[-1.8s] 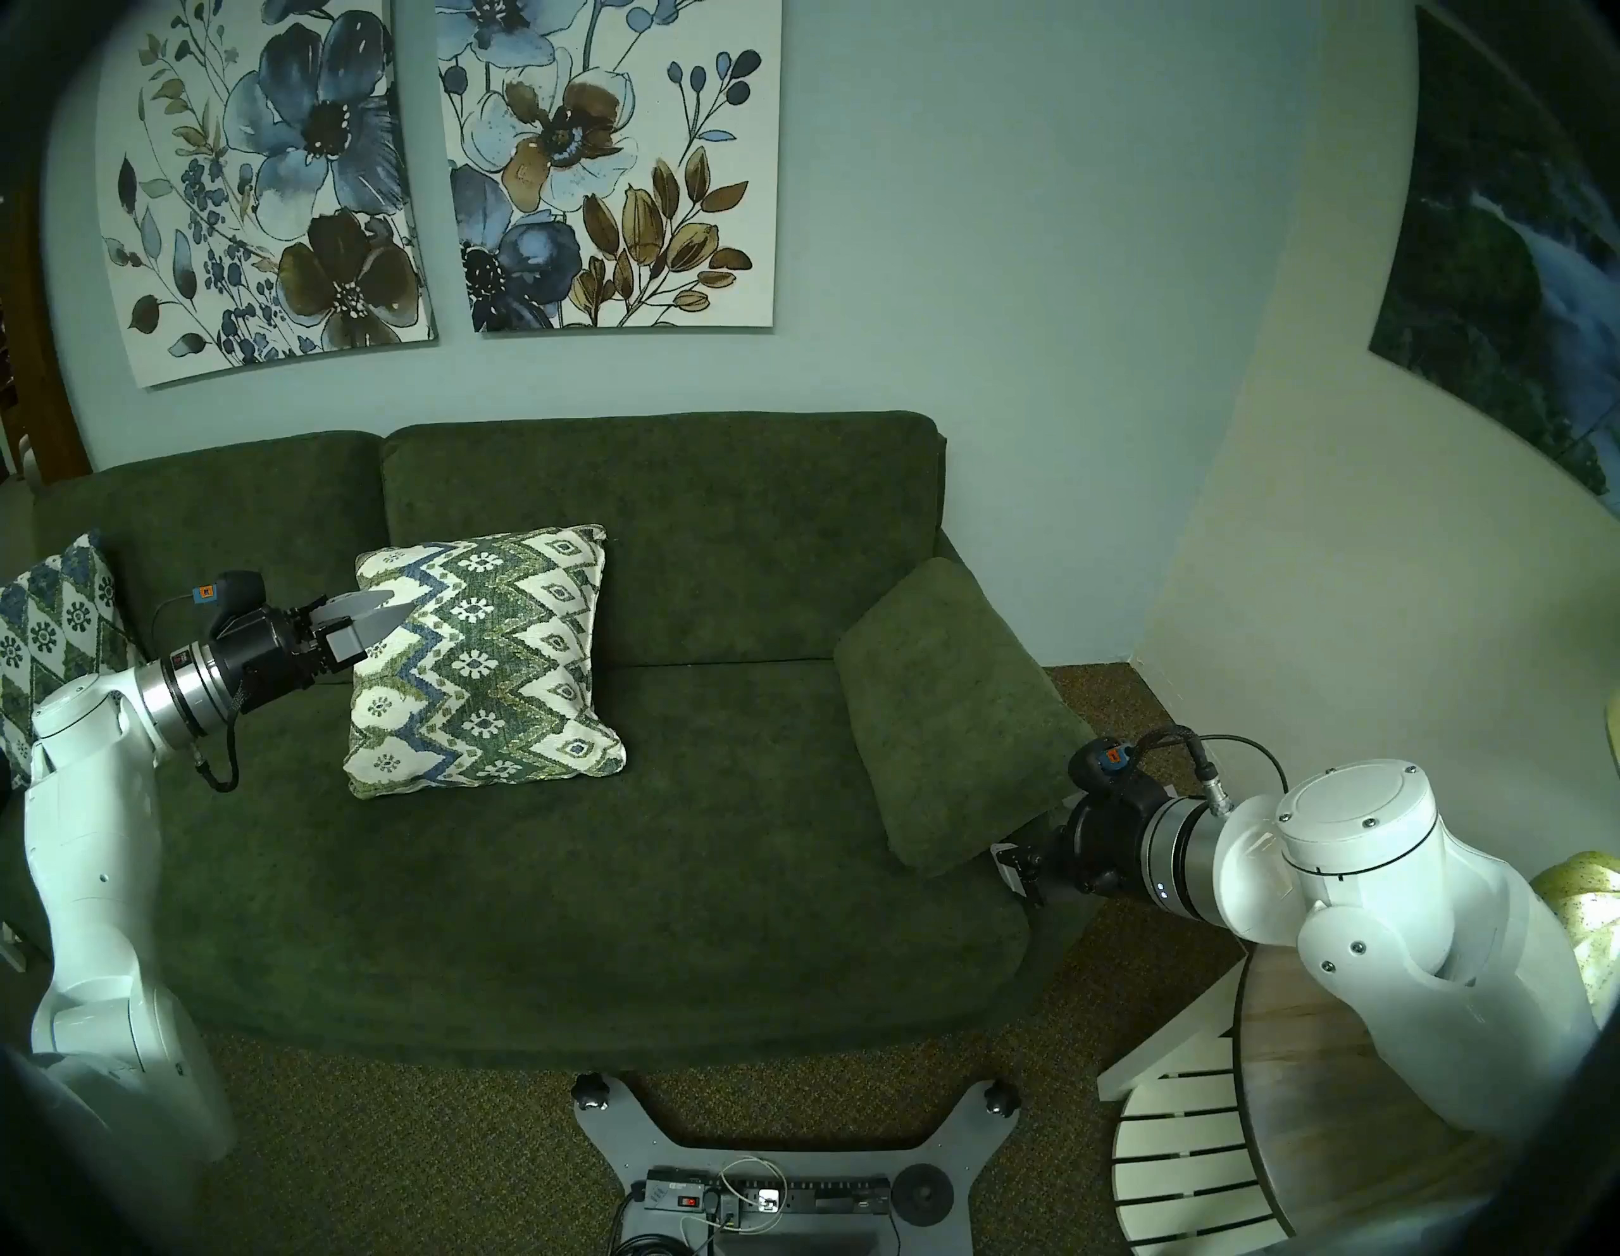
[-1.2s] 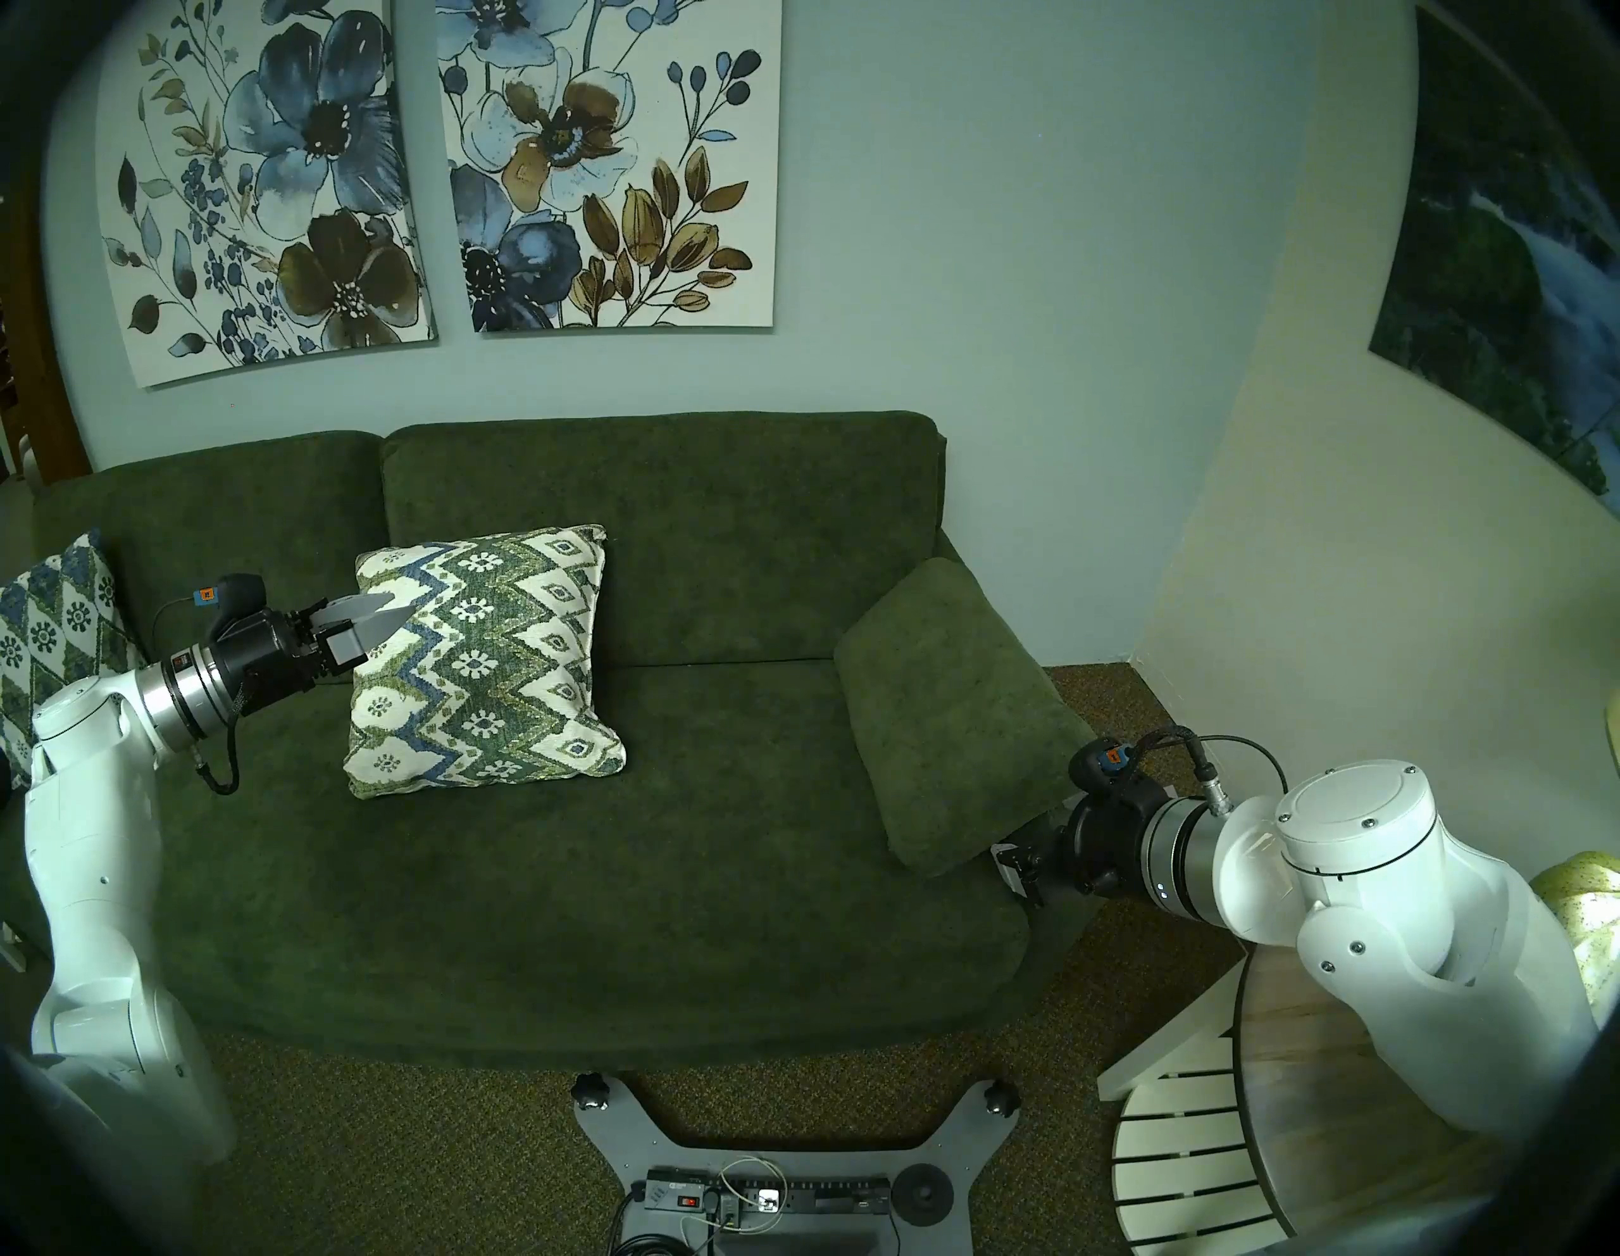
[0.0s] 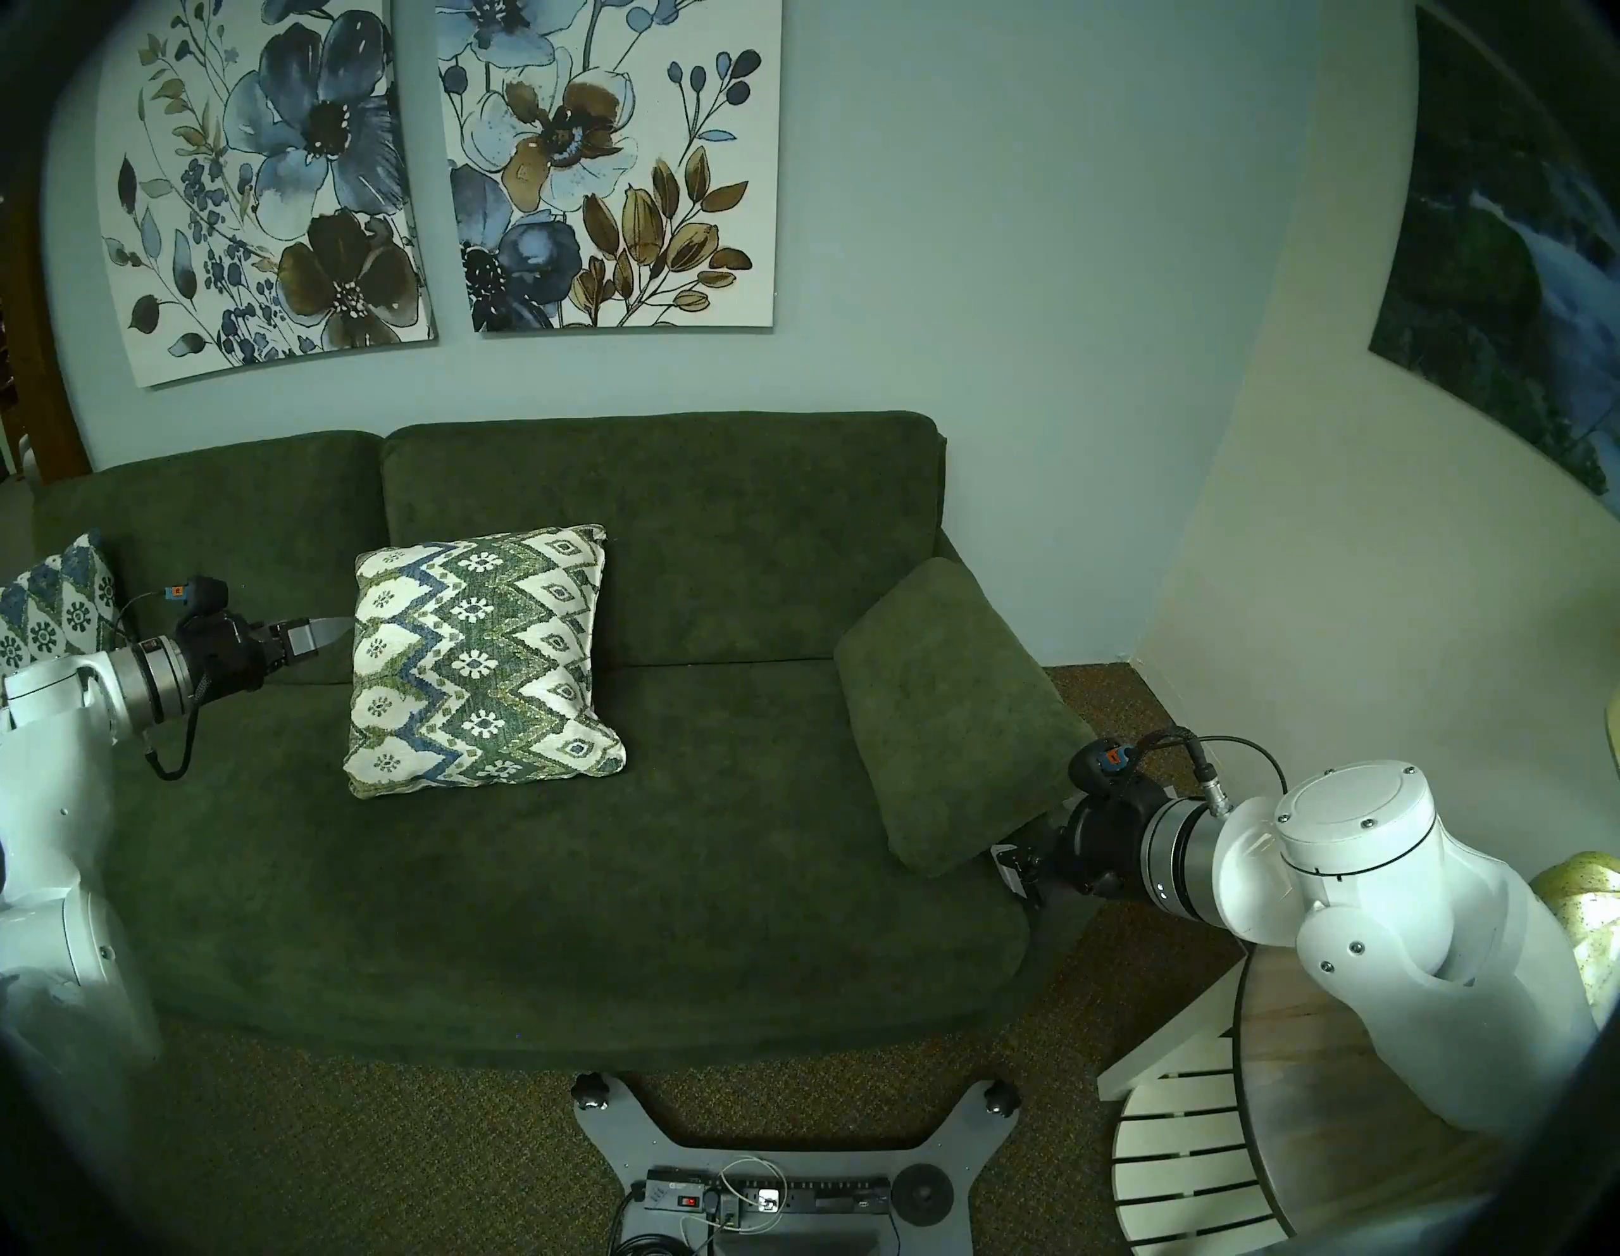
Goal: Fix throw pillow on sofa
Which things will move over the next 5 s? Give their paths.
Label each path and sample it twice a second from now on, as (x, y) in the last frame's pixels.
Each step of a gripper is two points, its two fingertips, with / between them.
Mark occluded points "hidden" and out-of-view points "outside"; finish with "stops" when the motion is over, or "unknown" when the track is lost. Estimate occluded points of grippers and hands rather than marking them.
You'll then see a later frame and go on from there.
robot's left gripper: (280, 629)/(310, 628) (257, 663)/(295, 660) (272, 676)/(314, 674) (352, 677)/(384, 688) (400, 701)/(429, 720) (394, 762)/(435, 780) (370, 758)/(418, 762) (346, 755)/(397, 752) (340, 765)/(388, 749) (350, 749)/(399, 732) (383, 752)/(433, 740)

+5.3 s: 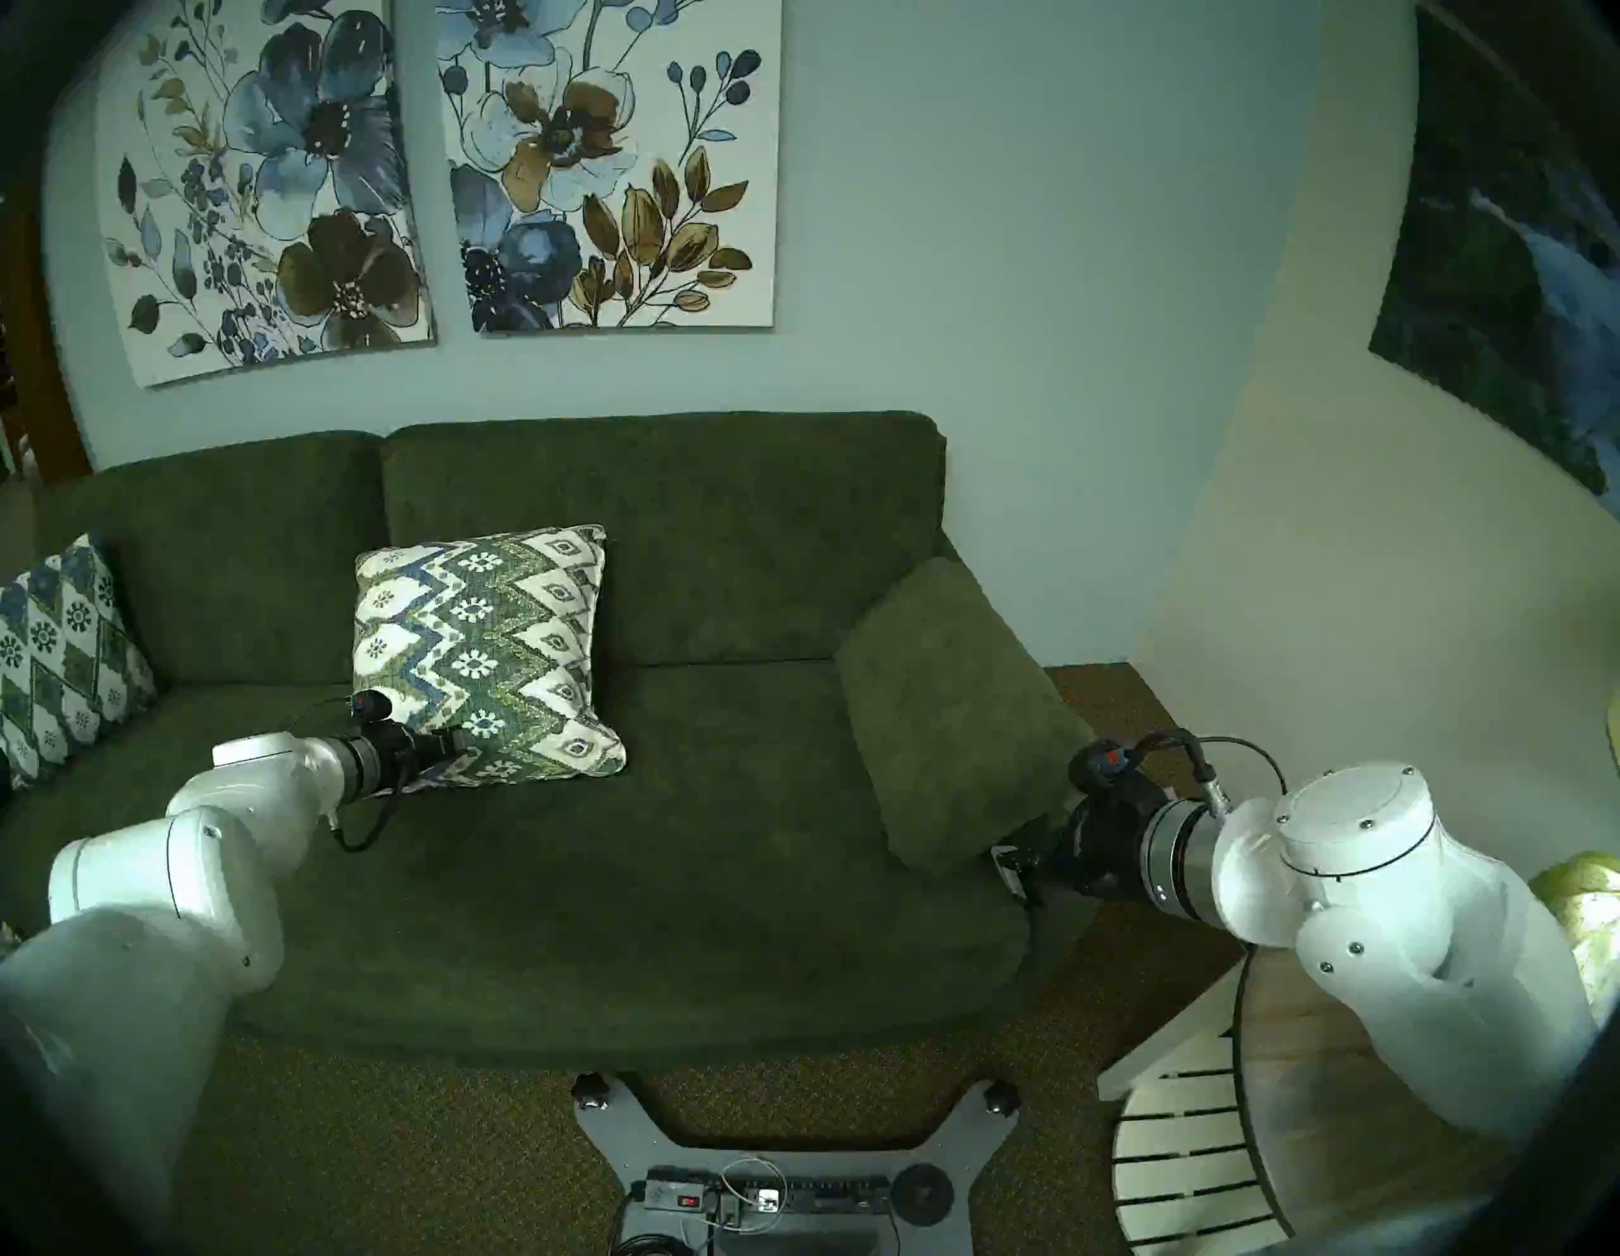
robot's left gripper: (401, 746)/(451, 735) (386, 691)/(431, 688) (380, 640)/(418, 650) (355, 616)/(383, 637) (280, 616)/(306, 639) (353, 665)/(376, 693) (430, 712)/(448, 749) (450, 707)/(476, 741) (398, 684)/(444, 710) (314, 698)/(374, 709) (344, 726)/(399, 734)

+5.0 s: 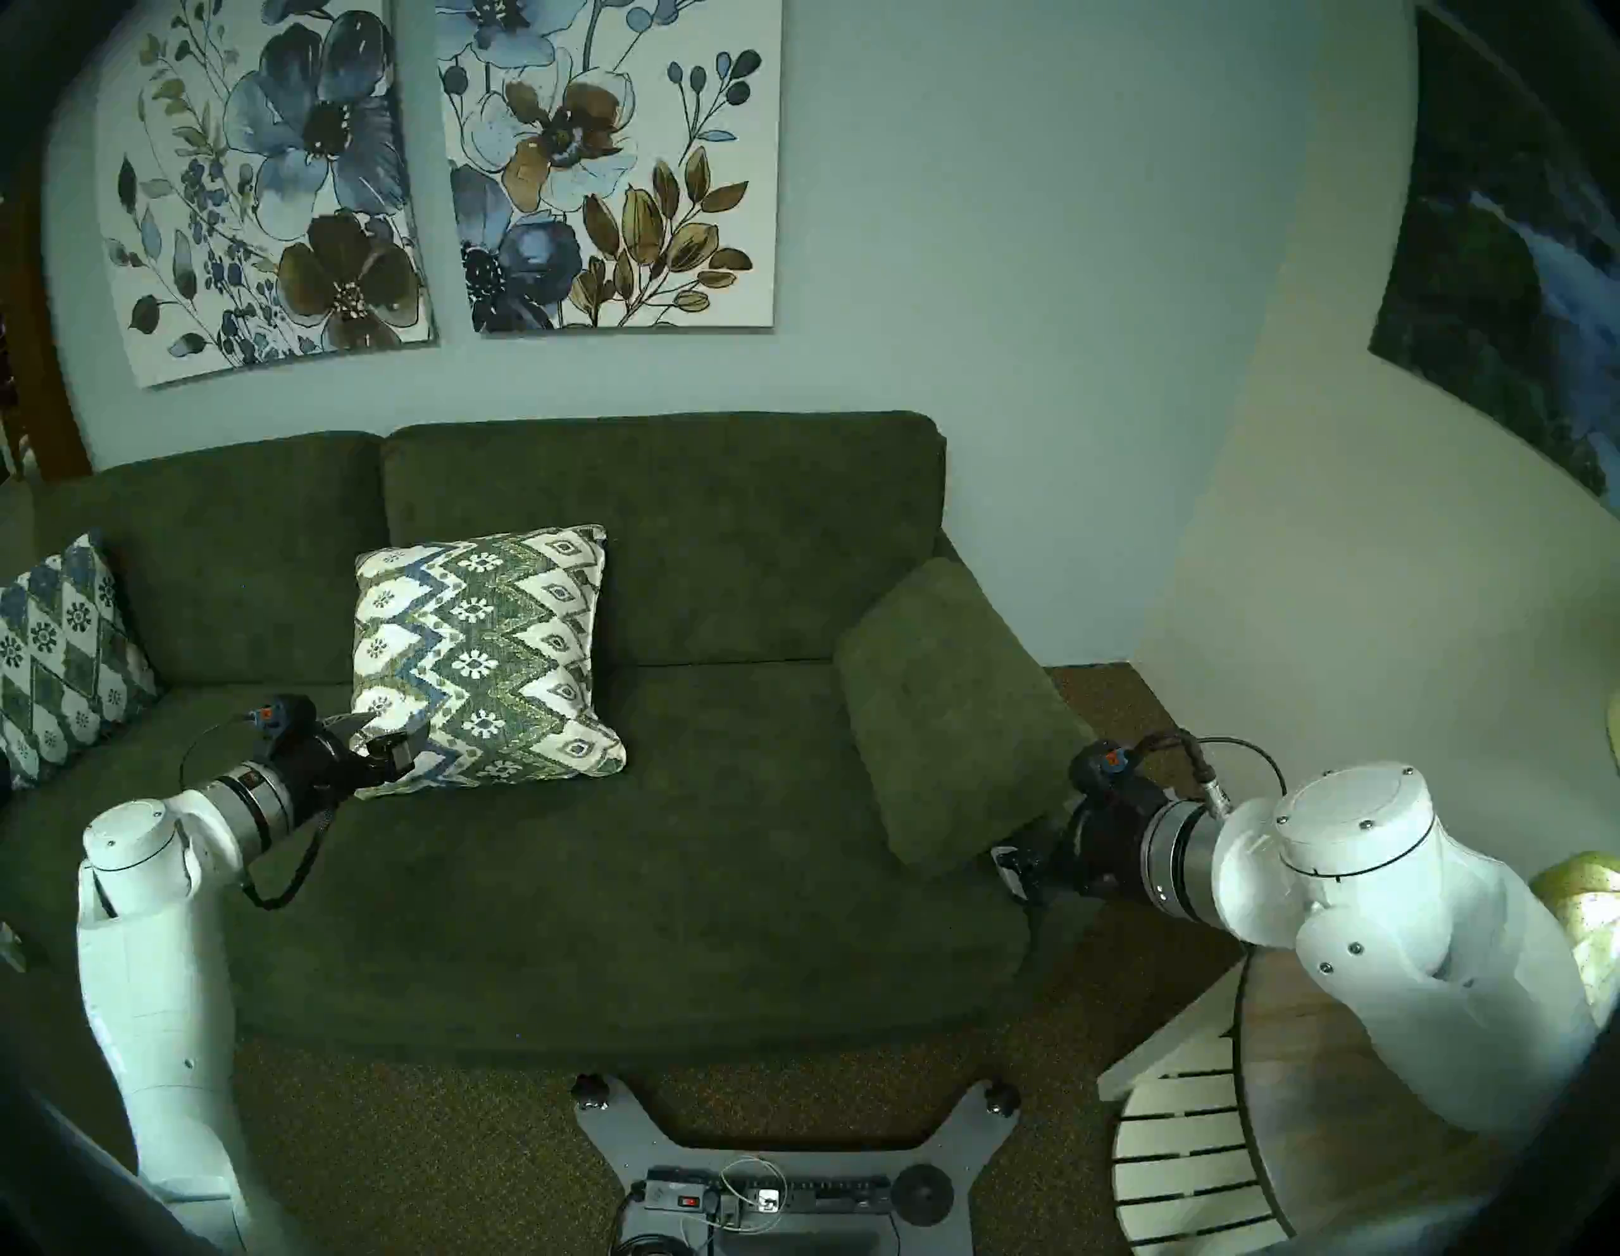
robot's left gripper: (344, 726)/(399, 734) (358, 729)/(411, 740) (355, 727)/(407, 740) (354, 728)/(407, 740) (354, 728)/(407, 741) (354, 729)/(407, 742) (355, 729)/(407, 742) (355, 729)/(407, 743) (349, 736)/(400, 750) (259, 796)/(312, 807) (270, 846)/(322, 862)
robot's right gripper: (1093, 813)/(1024, 858) (1093, 813)/(1024, 858) (1064, 842)/(999, 886) (1000, 819)/(935, 857) (915, 822)/(851, 857) (846, 810)/(782, 841) (786, 791)/(722, 819) (744, 756)/(681, 783) (731, 739)/(670, 767) (722, 723)/(665, 754) (714, 710)/(661, 745)

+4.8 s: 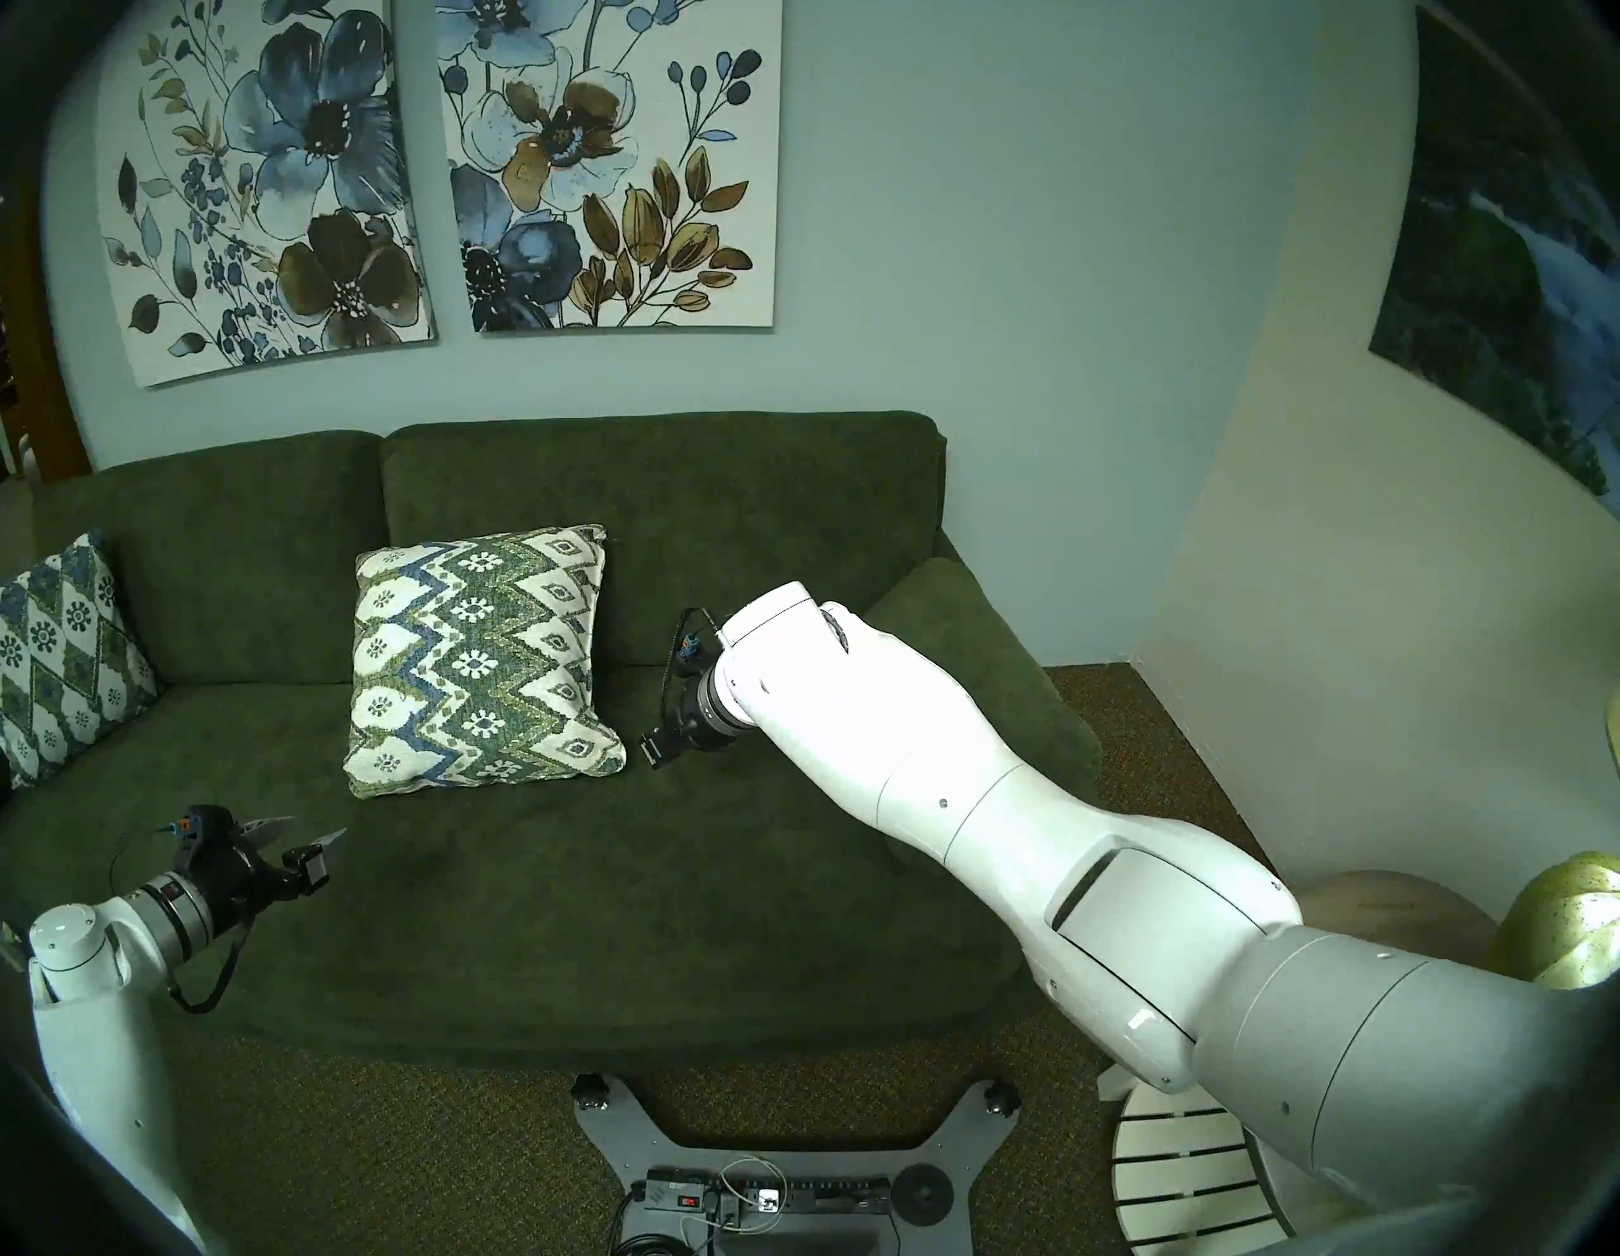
robot's right gripper: (718, 714)/(663, 748) (710, 705)/(660, 743) (695, 688)/(649, 727) (657, 691)/(609, 731) (647, 683)/(598, 722) (641, 688)/(599, 733) (668, 639)/(625, 679) (704, 640)/(659, 671) (712, 644)/(668, 673) (719, 634)/(676, 667) (772, 605)/(727, 643)

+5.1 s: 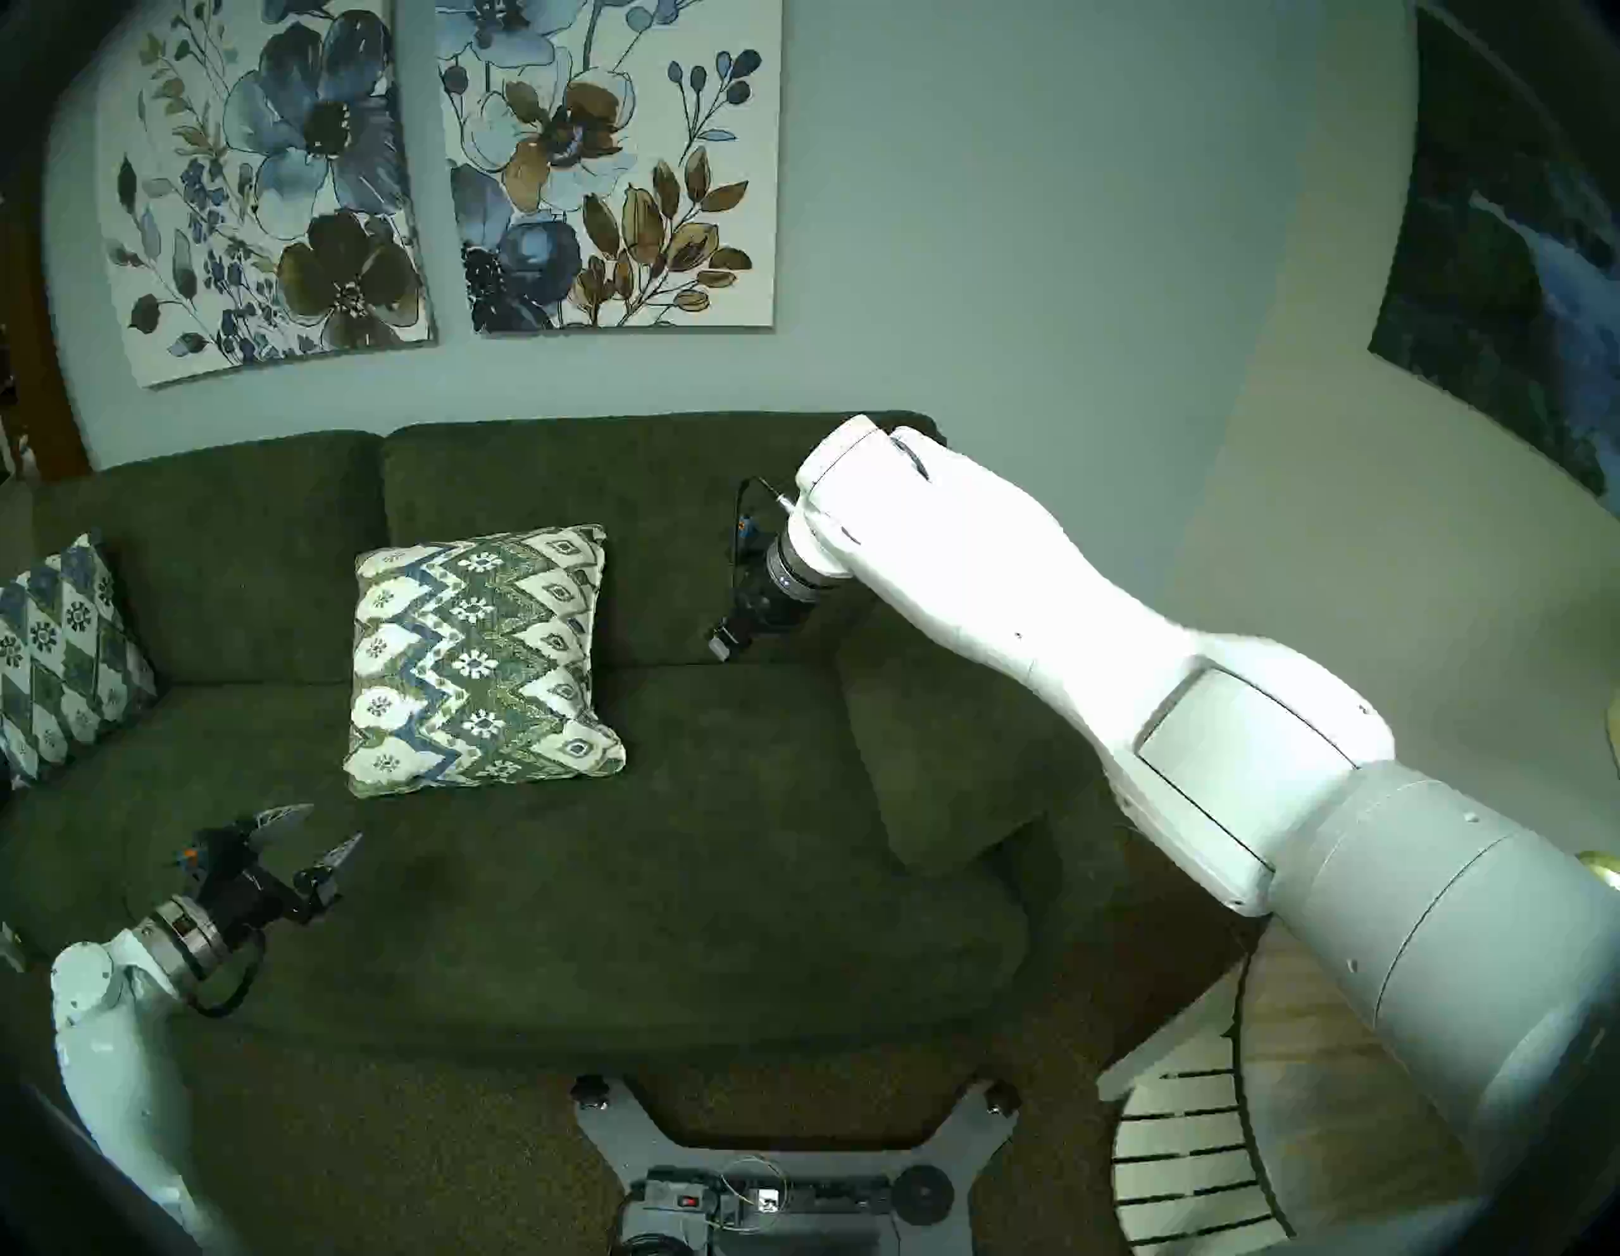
robot's left gripper: (274, 826)/(324, 857) (273, 826)/(323, 856) (273, 825)/(323, 855) (273, 825)/(322, 855) (357, 785)/(406, 819) (473, 700)/(524, 727) (464, 700)/(518, 708) (458, 722)/(513, 719) (496, 736)/(551, 729) (516, 751)/(553, 746) (549, 724)/(551, 724)
robot's right gripper: (776, 602)/(730, 641) (782, 580)/(734, 623) (802, 564)/(747, 605) (823, 563)/(760, 599) (824, 578)/(759, 612) stops

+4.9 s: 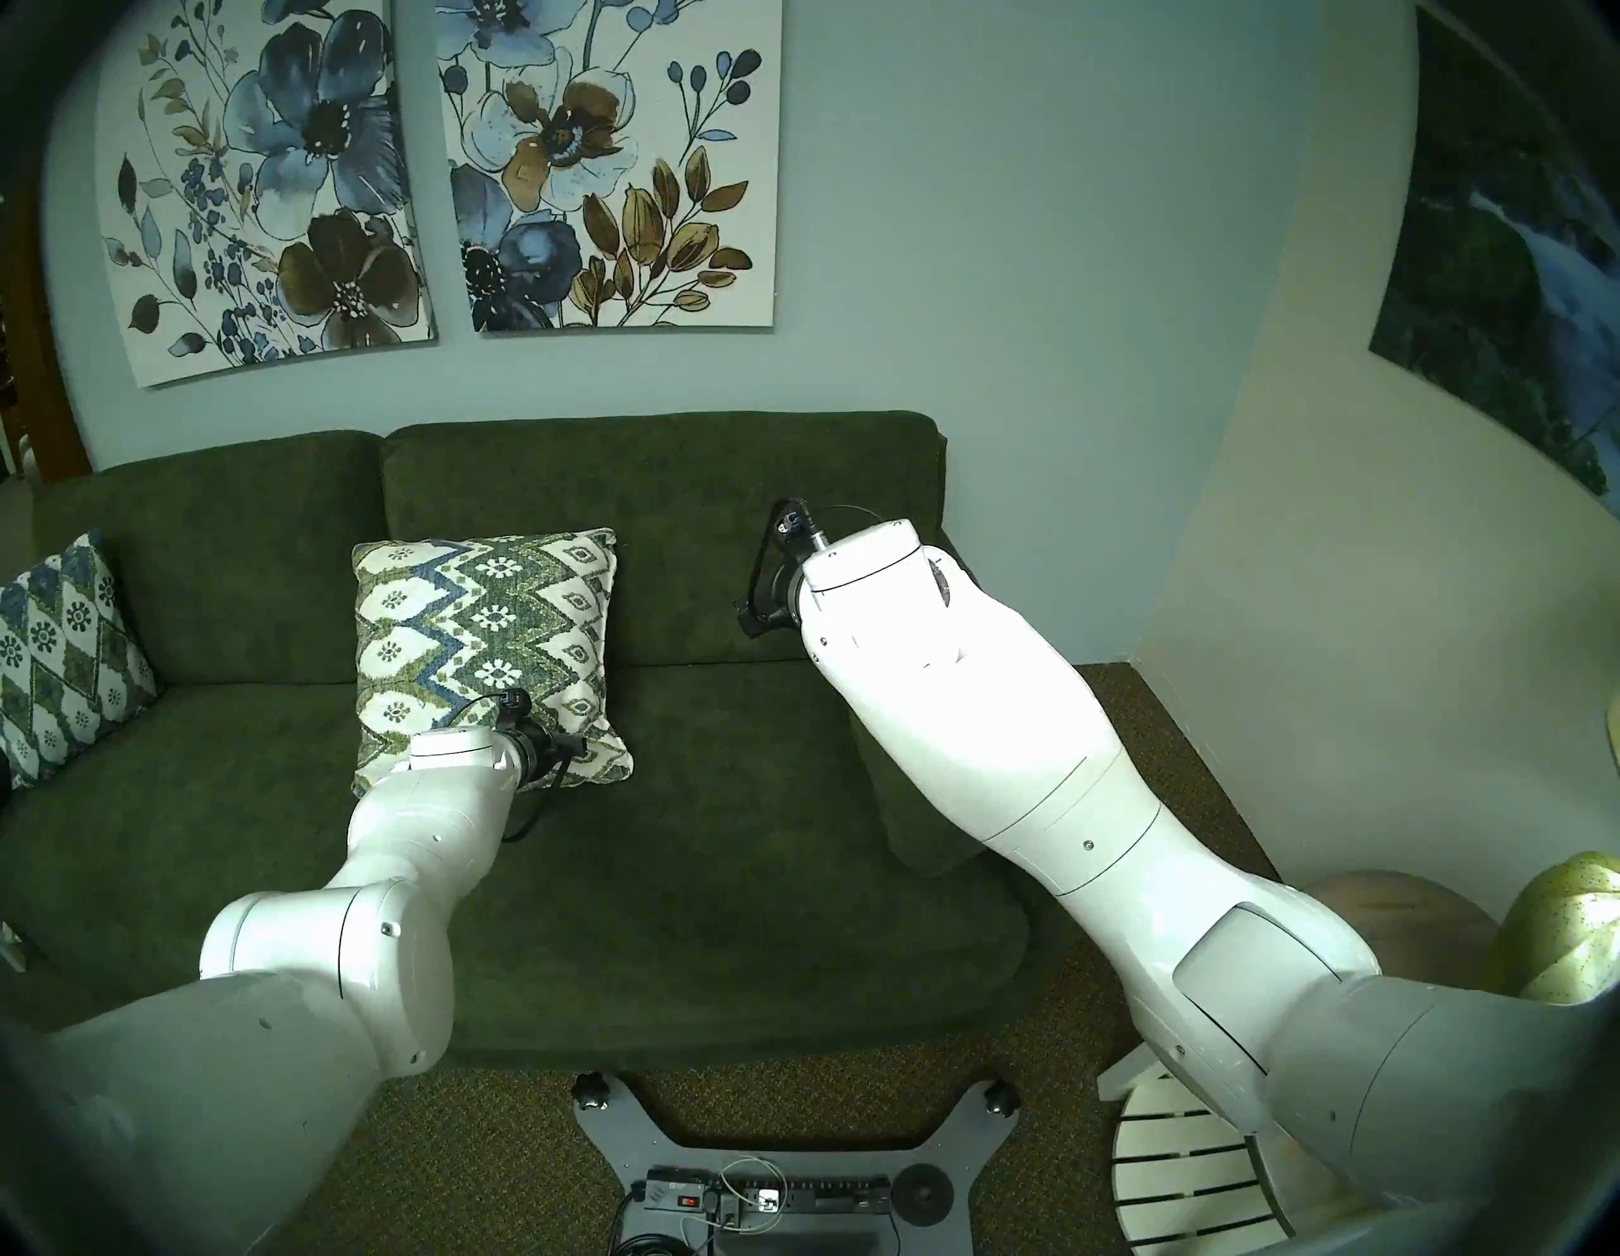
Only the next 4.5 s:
green and white zigzag throw pillow: (486, 666) (505, 660) (521, 671) (530, 680) stops
robot's left gripper: (544, 736)/(546, 736) (582, 697)/(583, 697) (627, 705)/(629, 705) (694, 692)/(695, 693) (733, 661)/(735, 662) (659, 691)/(660, 692) (601, 682)/(608, 685) (512, 667)/(566, 680) (510, 719)/(562, 735) (510, 717)/(562, 736)
robot's right gripper: (829, 574)/(762, 605) (829, 576)/(763, 607) (829, 578)/(763, 608) (829, 579)/(763, 609) (830, 579)/(764, 608) (832, 578)/(765, 608) (829, 588)/(762, 619) (830, 592)/(763, 623) (817, 584)/(748, 618) (740, 688)/(668, 734)

